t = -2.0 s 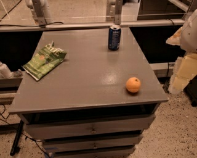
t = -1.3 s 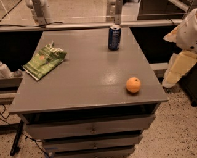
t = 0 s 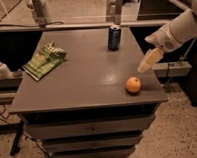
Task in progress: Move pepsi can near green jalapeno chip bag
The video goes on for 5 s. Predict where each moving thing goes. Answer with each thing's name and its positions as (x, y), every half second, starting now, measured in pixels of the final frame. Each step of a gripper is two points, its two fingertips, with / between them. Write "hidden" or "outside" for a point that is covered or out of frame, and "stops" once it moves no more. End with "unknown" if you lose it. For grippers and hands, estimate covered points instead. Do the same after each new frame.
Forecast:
blue pepsi can: (115, 38) (115, 38) (115, 38) (115, 38) (115, 38) (115, 38) (115, 38) (110, 38) (103, 32) (96, 27) (91, 27)
robot gripper: (140, 71)/(146, 39) (131, 64)/(136, 35) (120, 57)/(127, 31) (118, 53)/(127, 29) (115, 49)/(127, 30) (110, 48)/(122, 31) (105, 47)/(116, 33) (103, 46)/(108, 36) (96, 41)/(102, 32) (90, 37)/(95, 27) (85, 38)/(90, 28)

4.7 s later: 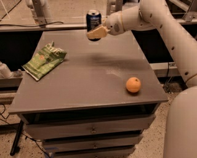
blue pepsi can: (94, 25) (89, 29) (85, 32) (79, 39) (74, 45) (72, 48) stops
robot gripper: (88, 35)/(93, 26) (84, 39)/(89, 29) (79, 42)/(84, 31) (75, 48)/(78, 37) (70, 54)/(73, 44) (67, 57)/(70, 46) (66, 57)/(70, 46) (66, 58)/(70, 46) (66, 59)/(71, 43) (68, 62)/(72, 40) (73, 57)/(78, 31)

